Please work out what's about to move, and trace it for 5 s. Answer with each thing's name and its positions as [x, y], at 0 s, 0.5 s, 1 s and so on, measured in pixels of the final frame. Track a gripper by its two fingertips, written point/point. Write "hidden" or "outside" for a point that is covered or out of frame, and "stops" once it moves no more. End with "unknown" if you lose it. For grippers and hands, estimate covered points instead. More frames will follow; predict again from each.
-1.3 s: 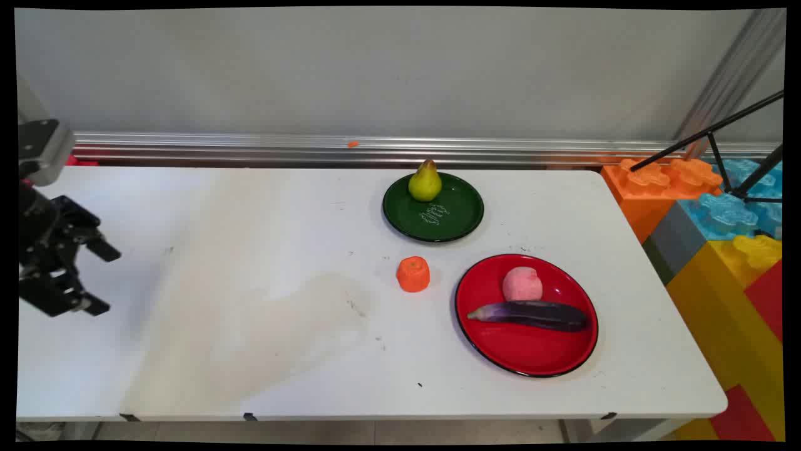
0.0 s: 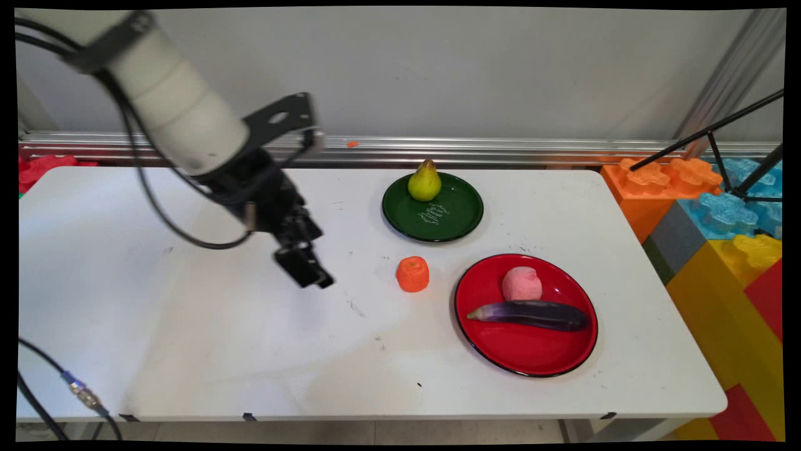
purple eggplant: [533, 314] [533, 314] [533, 314] [533, 314] [533, 314] [533, 314] [533, 314] [533, 314] [532, 311] [535, 307] [548, 303]
black robot gripper: [329, 283]/[319, 234] [380, 287]/[368, 238] [431, 290]/[417, 242] [474, 295]/[458, 248] [484, 304]/[470, 258] [493, 312]/[481, 268] [497, 321]/[487, 278] [500, 324]/[490, 284] [500, 319]/[494, 293] [504, 314]/[499, 298] [515, 311]/[510, 294]

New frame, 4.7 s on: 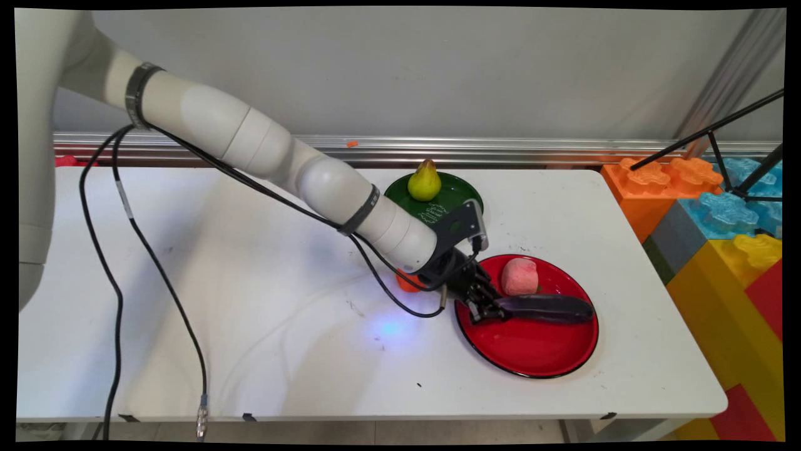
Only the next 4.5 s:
purple eggplant: [538, 307] [555, 297] [558, 279] [547, 268] [507, 265] [454, 274] [411, 291] [378, 304] [367, 300] [367, 295]
black robot gripper: [507, 314]/[502, 298] [520, 306]/[515, 288] [521, 290]/[516, 271] [506, 277]/[501, 258] [463, 272]/[463, 252] [410, 277]/[413, 257] [368, 291]/[374, 271] [340, 301]/[346, 281] [332, 298]/[339, 280] [333, 294]/[340, 277]

